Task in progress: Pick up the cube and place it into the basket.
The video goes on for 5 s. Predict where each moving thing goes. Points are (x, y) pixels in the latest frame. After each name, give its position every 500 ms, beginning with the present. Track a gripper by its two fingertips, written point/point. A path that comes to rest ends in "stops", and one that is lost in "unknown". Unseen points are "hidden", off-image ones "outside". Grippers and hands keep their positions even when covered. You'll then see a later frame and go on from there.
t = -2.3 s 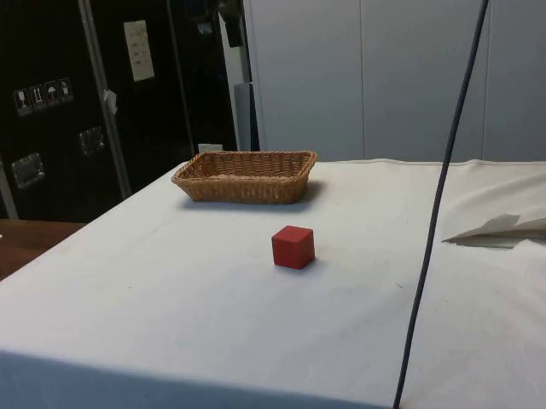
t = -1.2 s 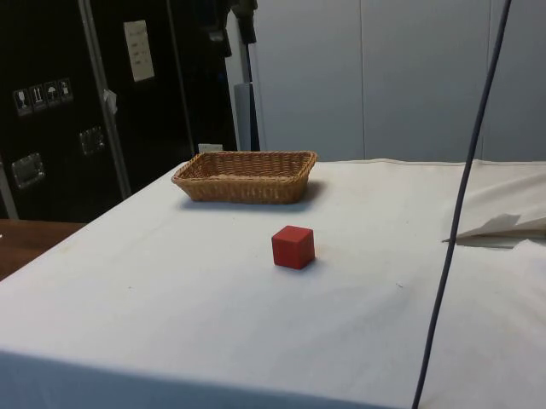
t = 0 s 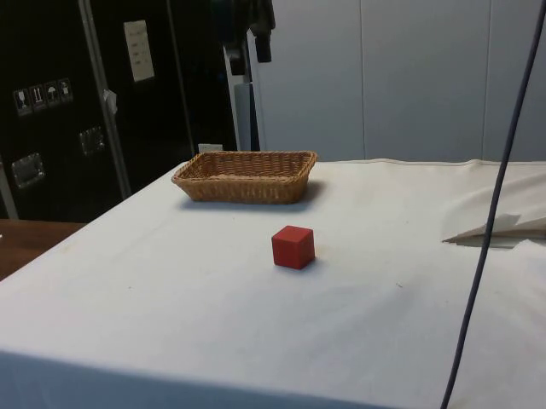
black robot gripper: (238, 72)/(264, 60) (248, 84)/(276, 70) (253, 92)/(284, 77) (257, 98)/(289, 83) (259, 105)/(291, 88) (259, 116)/(291, 98) (260, 138)/(292, 119) (262, 167)/(292, 147) (265, 186)/(295, 164) (268, 196)/(297, 173) (269, 207)/(299, 183)

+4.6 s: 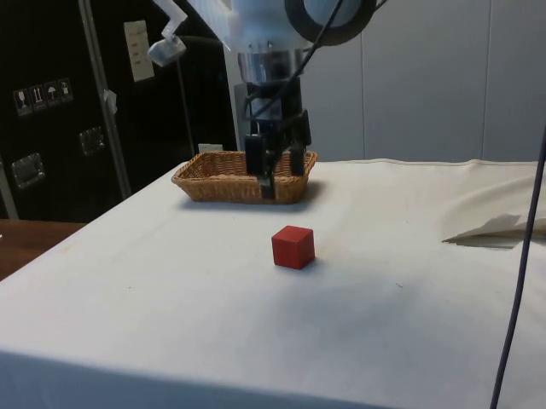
black robot gripper: (269, 197)/(298, 174) (270, 210)/(299, 185) (272, 222)/(301, 198) (274, 232)/(302, 207) (276, 241)/(304, 215) (279, 248)/(306, 222) (280, 258)/(307, 231) (281, 263)/(307, 235) (281, 264)/(308, 236) (283, 261)/(303, 237) (284, 256)/(298, 239)

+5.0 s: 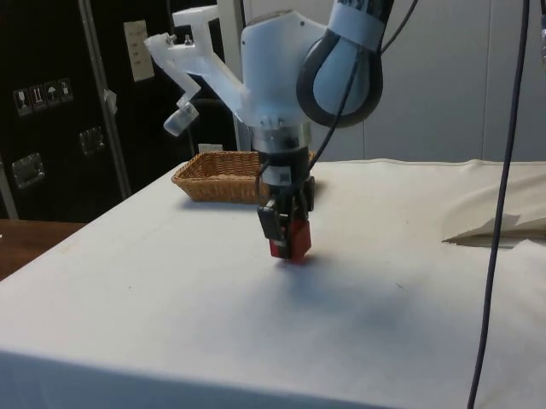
red cube: (290, 239) (286, 221) (282, 204) (279, 188) (275, 168) (271, 145) (268, 124) (263, 105) (258, 92) (252, 83) (244, 78)
black robot gripper: (284, 256)/(298, 239) (280, 239)/(294, 221) (276, 222)/(291, 204) (271, 206)/(287, 188) (268, 185)/(283, 169) (265, 162)/(279, 147) (262, 142)/(276, 126) (257, 122)/(272, 107) (252, 108)/(266, 94) (246, 99)/(260, 86) (238, 92)/(253, 80)

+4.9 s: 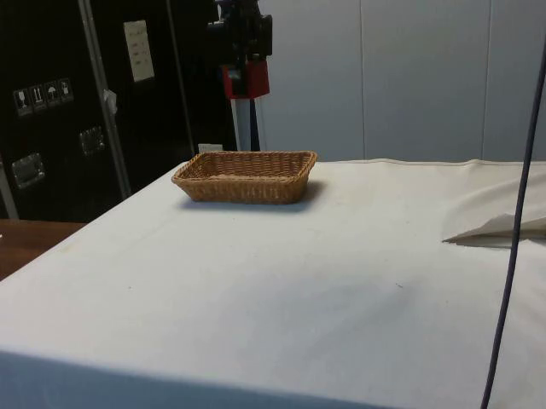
red cube: (245, 78) (241, 74) (236, 74) (232, 74) (228, 75) (228, 78) (229, 81) (233, 83) (237, 86) (241, 89) (245, 92)
black robot gripper: (239, 93)/(253, 81) (235, 88)/(249, 77) (231, 88)/(245, 77) (226, 88)/(241, 77) (222, 88)/(238, 77) (222, 91)/(237, 81) (223, 93)/(238, 84) (228, 95)/(242, 86) (232, 97)/(245, 89) (236, 100)/(249, 91) (241, 103)/(253, 94)

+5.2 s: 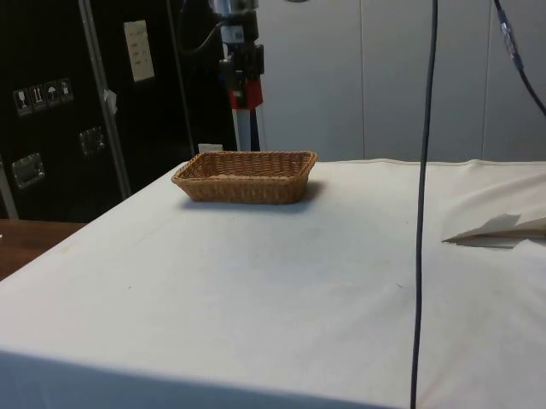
red cube: (245, 94) (245, 98) (245, 109) (245, 120) (244, 135) (245, 149) (245, 160) (246, 166) (247, 173) stops
black robot gripper: (241, 104)/(253, 95) (241, 108)/(253, 100) (241, 120)/(253, 111) (240, 132)/(252, 122) (240, 146)/(252, 137) (239, 161)/(252, 151) (238, 172)/(253, 162) (239, 178)/(253, 167) (240, 184)/(254, 173) (238, 182)/(255, 170) (235, 179)/(257, 166)

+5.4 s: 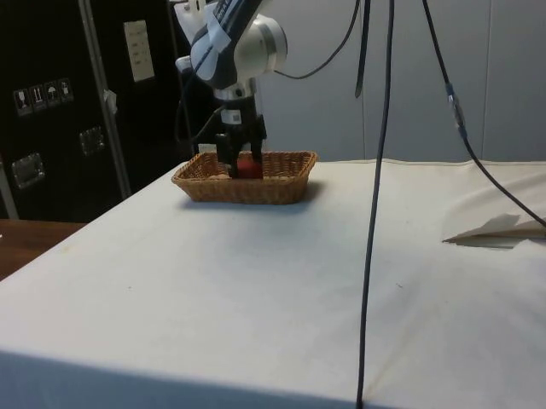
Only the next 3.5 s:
black robot gripper: (233, 176)/(258, 163) (230, 165)/(256, 151) (226, 152)/(252, 138) (220, 140)/(247, 126) (210, 128)/(239, 114) (202, 114)/(232, 101) (196, 105)/(227, 92) (188, 101)/(219, 87)

